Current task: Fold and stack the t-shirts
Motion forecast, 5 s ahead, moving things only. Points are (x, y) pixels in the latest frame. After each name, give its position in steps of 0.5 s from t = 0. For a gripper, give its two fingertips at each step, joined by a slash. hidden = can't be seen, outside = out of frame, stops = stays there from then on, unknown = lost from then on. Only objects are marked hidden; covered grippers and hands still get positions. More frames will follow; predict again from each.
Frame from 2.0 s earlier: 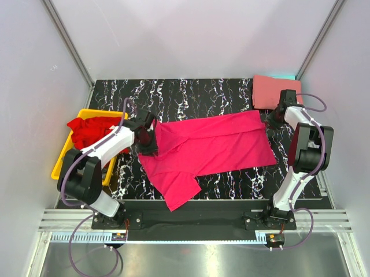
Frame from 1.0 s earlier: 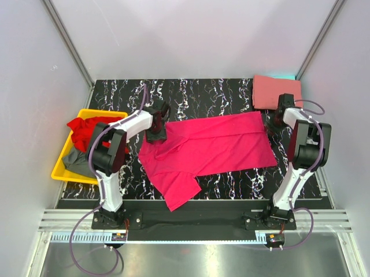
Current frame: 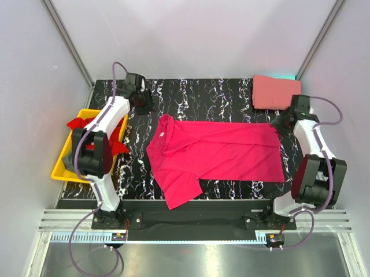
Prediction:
robot's left gripper: (150, 113)/(156, 111) (160, 124)/(165, 122) (164, 117)/(170, 115) (164, 115)/(171, 112) (160, 122)/(166, 119) (167, 116)/(171, 114) (170, 117)/(170, 117) (160, 117)/(160, 117) (157, 115)/(162, 113) (160, 116)/(165, 114) (159, 116)/(159, 116)
robot's right gripper: (271, 127)/(276, 131) (203, 136)/(207, 138) (187, 147)/(191, 148) (186, 148)/(190, 149) (177, 133)/(184, 134) (194, 124)/(196, 125) (201, 127)/(202, 128) (203, 127)/(204, 127) stops

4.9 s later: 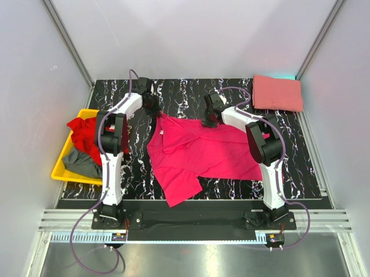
robot's left gripper: (161, 116)/(161, 116) (156, 116)/(158, 115) (150, 116)/(156, 113) (164, 151)/(170, 150) (165, 149)/(171, 147) (164, 149)/(170, 148) (167, 149)/(168, 149) (167, 144)/(167, 144) (170, 146)/(170, 146) (165, 156)/(173, 153) (159, 114)/(167, 112)
robot's right gripper: (204, 125)/(205, 126) (205, 125)/(206, 126) (205, 123)/(208, 124) (193, 146)/(195, 147) (190, 145)/(192, 146) (190, 144)/(190, 144) (189, 143)/(189, 143) (193, 136)/(193, 136) (198, 142)/(198, 142) (200, 151)/(201, 152) (214, 137)/(217, 139)

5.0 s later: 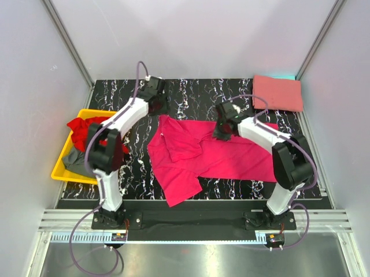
bright pink t-shirt: (210, 154) (210, 154) (210, 154) (210, 154) (210, 153) (212, 149) stops
robot's left gripper: (159, 114)/(167, 112) (154, 116)/(161, 115) (159, 113)/(165, 112) (158, 113)/(163, 112) (161, 115)/(161, 115) (158, 111)/(158, 111) (148, 104)/(155, 101) (160, 136)/(168, 135) (159, 151)/(167, 149) (156, 174)/(165, 171) (166, 198)/(174, 197)
robot's right gripper: (214, 137)/(217, 138) (241, 131)/(243, 132) (252, 132)/(254, 134) (256, 132)/(258, 134) (260, 136)/(262, 137) (266, 132)/(267, 134) (267, 124)/(270, 128) (266, 144)/(269, 148) (265, 165)/(268, 170) (265, 165)/(268, 171) (267, 163)/(271, 168)

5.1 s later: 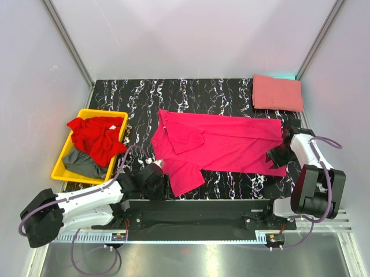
bright pink t-shirt: (213, 147) (213, 147) (213, 147) (213, 146) (214, 146) (214, 145) (215, 145) (216, 144) (217, 139) (217, 136) (217, 134)
robot's left gripper: (166, 199)/(174, 198) (168, 195)/(175, 194) (167, 193)/(174, 192) (172, 194)/(172, 194) (180, 186)/(180, 186) (181, 179)/(181, 179) (180, 176)/(180, 176) (176, 167)/(176, 167) (171, 140)/(171, 140) (170, 124)/(170, 124) (168, 117)/(168, 117)
robot's right gripper: (267, 163)/(271, 168) (269, 162)/(272, 167) (270, 161)/(274, 166) (269, 161)/(273, 166) (271, 169)/(275, 177) (277, 173)/(279, 180) (277, 174)/(279, 179) (278, 174)/(278, 174) (282, 159)/(282, 159) (279, 148)/(279, 148) (275, 143)/(275, 143)

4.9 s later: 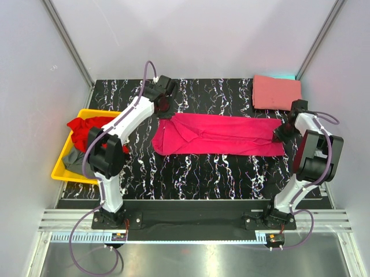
robot's left gripper: (168, 118)/(168, 118) (167, 118)/(167, 118) (170, 116)/(170, 116) (170, 115)/(170, 115) (170, 115)/(170, 115) (169, 116)/(170, 116) (167, 108)/(174, 107) (160, 132)/(168, 132) (154, 126)/(163, 124) (137, 129)/(145, 125) (135, 137)/(143, 132)
robot's right gripper: (273, 142)/(273, 142) (277, 145)/(277, 145) (277, 143)/(277, 143) (278, 143)/(278, 143) (278, 141)/(278, 141) (279, 136)/(280, 137) (278, 136)/(281, 140) (276, 148)/(279, 151) (279, 148)/(283, 153) (208, 114)/(215, 114) (178, 123)/(185, 120)

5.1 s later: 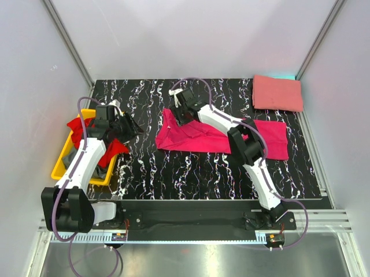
robot's left gripper: (135, 136)/(143, 131) (136, 136)/(143, 132) (136, 136)/(143, 132) (137, 137)/(144, 133) (150, 141)/(156, 138) (149, 138)/(155, 135) (155, 138)/(155, 138) (154, 138)/(154, 138) (153, 139)/(153, 139) (149, 140)/(152, 139) (155, 131)/(161, 129)
robot's right gripper: (178, 124)/(185, 121) (179, 123)/(182, 121) (183, 120)/(184, 119) (182, 119)/(185, 118) (181, 118)/(183, 117) (181, 117)/(181, 117) (184, 111)/(184, 111) (193, 108)/(193, 108) (195, 108)/(195, 108) (194, 110)/(194, 110) (188, 110)/(188, 110)

